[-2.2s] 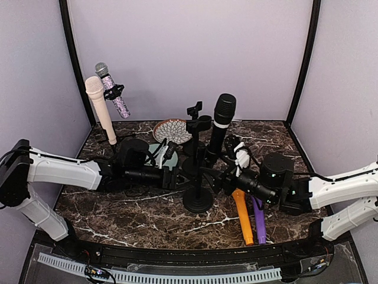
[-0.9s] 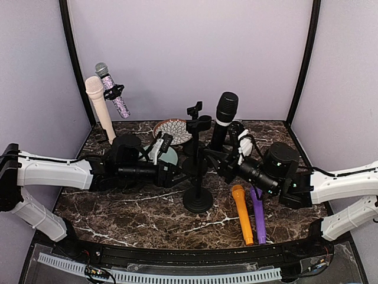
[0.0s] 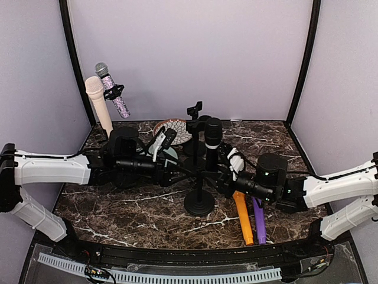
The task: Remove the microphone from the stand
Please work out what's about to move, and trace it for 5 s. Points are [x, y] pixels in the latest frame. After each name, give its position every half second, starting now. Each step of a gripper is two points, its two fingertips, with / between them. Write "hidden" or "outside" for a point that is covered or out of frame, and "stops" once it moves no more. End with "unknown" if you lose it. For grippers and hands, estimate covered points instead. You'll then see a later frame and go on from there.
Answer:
black microphone: [213, 146] [215, 147] [217, 147] [217, 147] [215, 146] [209, 142] [192, 135] stops
black stand with ring clip: [200, 193] [200, 193] [200, 193] [200, 193] [200, 193] [197, 190] [184, 184] stops
robot's left gripper: [184, 165]/[190, 174] [195, 167]/[199, 179] [203, 166]/[204, 177] [204, 170]/[205, 181] [205, 174]/[205, 182] [199, 171]/[200, 176] [183, 165]/[186, 170] stops
robot's right gripper: [202, 174]/[209, 165] [202, 182]/[216, 165] [210, 169]/[227, 152] [212, 166]/[229, 149] [210, 163]/[228, 146] [206, 157]/[224, 142] [187, 152]/[206, 138] [181, 137]/[193, 130] stops

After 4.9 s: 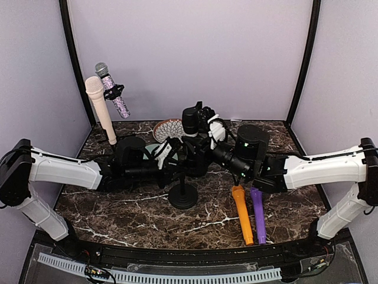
black microphone: [191, 135] [192, 135] [193, 134] [195, 134] [198, 133] [200, 133] [202, 135] [206, 136] [207, 135] [215, 118] [231, 105]
robot's right gripper: [184, 137]/[192, 131] [185, 137]/[193, 131] [187, 136]/[195, 131] [189, 133]/[198, 129] [192, 131]/[201, 128] [194, 131]/[202, 128] [196, 135]/[203, 130] [200, 137]/[207, 131] [201, 137]/[208, 132] [214, 104]/[222, 102] [229, 91]/[238, 90]

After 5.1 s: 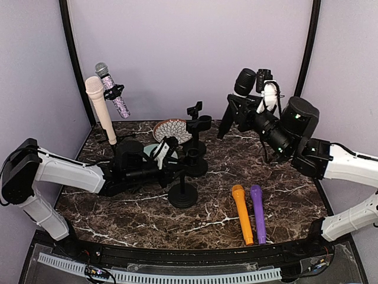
black microphone: [236, 101] [265, 144] [273, 178] [272, 198] [270, 208] [270, 210] stops
black stand with ring clip: [184, 182] [191, 176] [200, 171] [208, 167] [211, 166] stops
black stand with cup clip: [197, 149] [197, 149] [198, 147] [201, 144] [202, 141] stops
robot's left gripper: [182, 163]/[186, 167] [192, 155]/[196, 159] [204, 149]/[208, 153] [210, 146]/[214, 150] [213, 144]/[217, 148] [205, 147]/[215, 158] [196, 135]/[208, 148] [181, 123]/[192, 135] [148, 135]/[154, 142] [131, 167]/[138, 170] [109, 164]/[118, 164]
robot's right gripper: [230, 96]/[239, 95] [260, 138]/[268, 139] [270, 171]/[278, 172] [266, 193]/[274, 194] [266, 201]/[273, 201] [264, 202]/[273, 203] [264, 197]/[279, 200] [264, 168]/[278, 172] [241, 147]/[253, 147] [240, 133]/[253, 133] [239, 129]/[251, 128]

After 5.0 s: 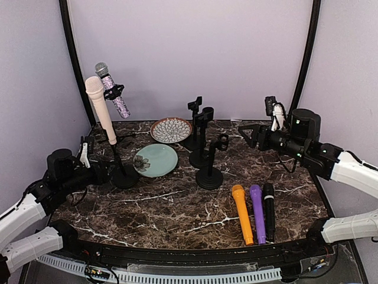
pale pink microphone: [100, 108] [100, 108] [101, 107] [102, 107] [106, 109] [115, 113] [129, 116] [157, 114] [165, 115] [166, 113] [169, 113]
black round-base microphone stand: [122, 167] [122, 167] [122, 167] [122, 167] [127, 171] [135, 178] [146, 184] [166, 181] [172, 178] [174, 179] [175, 181]
robot's left gripper: [109, 164]/[118, 164] [103, 148]/[110, 148] [109, 147]/[115, 149] [112, 146]/[116, 147] [114, 145]/[116, 146] [120, 149]/[122, 151] [141, 162]/[143, 164] [166, 157]/[168, 159] [170, 156]/[172, 159] [170, 156]/[173, 158] [173, 160]/[174, 162]
robot's right gripper: [239, 129]/[251, 128] [239, 127]/[251, 126] [236, 129]/[248, 128] [234, 129]/[247, 128] [233, 126]/[245, 126] [233, 121]/[246, 119] [222, 120]/[234, 114] [187, 131]/[204, 122] [163, 141]/[183, 129] [156, 137]/[175, 128] [162, 138]/[171, 132]

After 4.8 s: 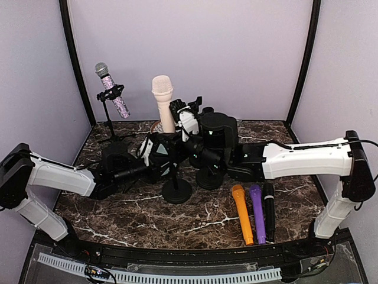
pale pink microphone: [166, 112] [173, 114] [173, 116] [182, 120] [185, 121] [175, 118] [173, 112] [162, 106] stops
black round-base microphone stand: [175, 179] [173, 184] [177, 182] [178, 183] [177, 185] [172, 184] [168, 180] [161, 178] stops
robot's left gripper: [173, 158]/[175, 160] [172, 163]/[173, 166] [163, 147]/[170, 161] [169, 155]/[173, 169] [177, 160]/[178, 165] [171, 162]/[172, 165] [166, 158]/[168, 160] [157, 155]/[159, 157] stops
robot's right gripper: [159, 136]/[169, 131] [165, 140]/[172, 133] [166, 140]/[174, 133] [172, 147]/[177, 138] [172, 149]/[177, 140] [179, 154]/[189, 138] [178, 177]/[188, 170] [166, 175]/[176, 171] [158, 175]/[164, 173] [159, 175]/[162, 174] [163, 175]/[166, 174]

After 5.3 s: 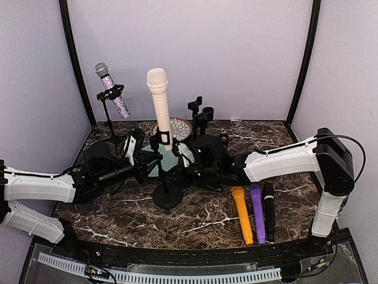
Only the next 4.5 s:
pale pink microphone: [161, 106] [164, 110] [166, 115] [166, 116] [166, 119] [166, 117] [167, 115] [171, 115] [172, 118] [171, 122]
robot's left gripper: [159, 154]/[161, 156] [162, 157]/[164, 159] [163, 161]/[165, 163] [163, 162]/[165, 164] [163, 163]/[165, 165] [162, 161]/[164, 163] [165, 161]/[167, 163] [166, 161]/[168, 163] [166, 163]/[168, 165] [165, 166]/[167, 168]
robot's right gripper: [165, 176]/[168, 174] [167, 179]/[171, 176] [167, 176]/[173, 172] [168, 179]/[171, 176] [169, 177]/[170, 176] [169, 174]/[171, 173] [171, 174]/[173, 173] [171, 176]/[173, 174] [171, 185]/[177, 175] [177, 187]/[189, 174]

